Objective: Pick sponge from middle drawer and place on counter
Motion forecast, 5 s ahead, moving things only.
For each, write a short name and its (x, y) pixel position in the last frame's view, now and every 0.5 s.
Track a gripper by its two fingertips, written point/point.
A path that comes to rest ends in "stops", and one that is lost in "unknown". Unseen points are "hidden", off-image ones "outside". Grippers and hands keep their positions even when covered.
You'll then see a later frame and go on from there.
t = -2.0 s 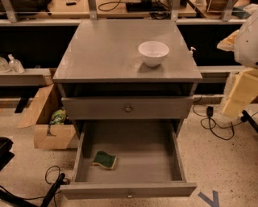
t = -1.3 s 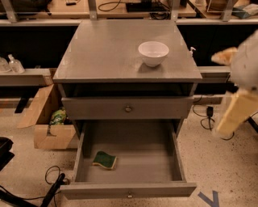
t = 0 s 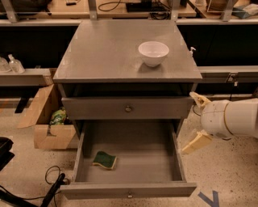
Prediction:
white gripper with yellow fingers: (190, 93)/(181, 152) (176, 104)/(164, 157) (161, 115)/(146, 162) (149, 123)/(133, 166) (144, 126)/(128, 167) (137, 130)/(121, 167) (129, 134)/(114, 167) (123, 139)/(109, 171) (118, 144)/(104, 173) (111, 151)/(102, 172) (106, 150)/(101, 165)

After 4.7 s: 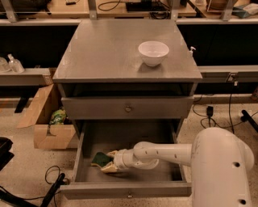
green and yellow sponge: (102, 161) (102, 154) (101, 146) (100, 125) (98, 98) (93, 77) (81, 55) (75, 45) (77, 44) (83, 47) (88, 50)
white gripper with yellow fingers: (107, 154)/(101, 170) (106, 147)/(101, 163) (106, 138)/(103, 157) (105, 115)/(102, 135) (103, 88)/(100, 107) (99, 67)/(95, 85) (90, 48)/(82, 64) (83, 40)/(75, 54) (84, 39)/(76, 52) (88, 43)/(81, 54) (93, 46)/(85, 56)

